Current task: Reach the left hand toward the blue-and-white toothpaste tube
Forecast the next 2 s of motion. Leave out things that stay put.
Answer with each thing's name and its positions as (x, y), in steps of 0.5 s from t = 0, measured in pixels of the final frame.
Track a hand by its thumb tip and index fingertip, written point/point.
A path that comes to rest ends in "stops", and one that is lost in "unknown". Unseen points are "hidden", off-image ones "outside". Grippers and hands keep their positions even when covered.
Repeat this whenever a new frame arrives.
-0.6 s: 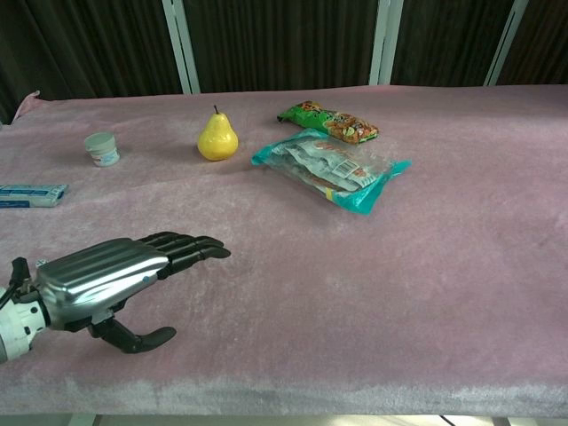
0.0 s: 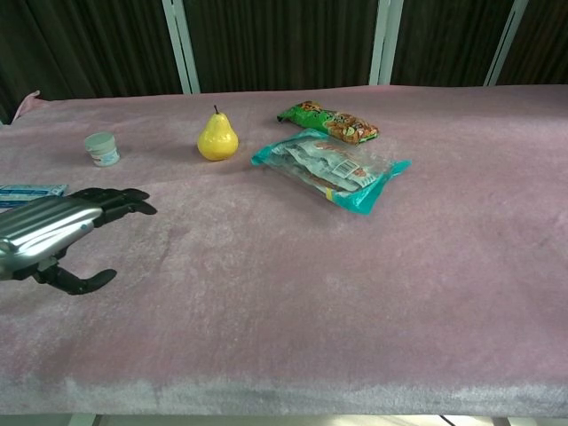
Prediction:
small white die: hidden (43, 264) (43, 264) (42, 262) (81, 236)
five-fingered robot hand: (115, 272)/(156, 211) (46, 257)/(67, 238) (44, 268)/(59, 256) (42, 265)/(50, 259) (80, 240)/(88, 234)

